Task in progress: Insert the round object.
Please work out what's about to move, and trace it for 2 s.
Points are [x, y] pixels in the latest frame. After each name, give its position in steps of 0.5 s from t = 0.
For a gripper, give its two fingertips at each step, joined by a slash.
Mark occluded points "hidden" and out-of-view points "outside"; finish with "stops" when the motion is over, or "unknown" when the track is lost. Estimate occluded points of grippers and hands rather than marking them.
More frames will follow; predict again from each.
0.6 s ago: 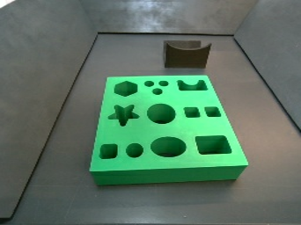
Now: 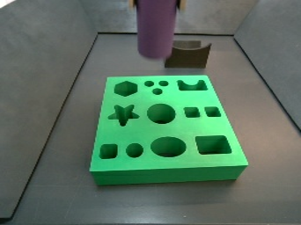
purple cylinder: [156, 19] [163, 62] [162, 89] [165, 97] [161, 110]
robot gripper: [133, 8]/[181, 11] [142, 62]/[183, 66] [144, 89]/[180, 92] [147, 98]/[182, 101] [145, 113]/[177, 115]

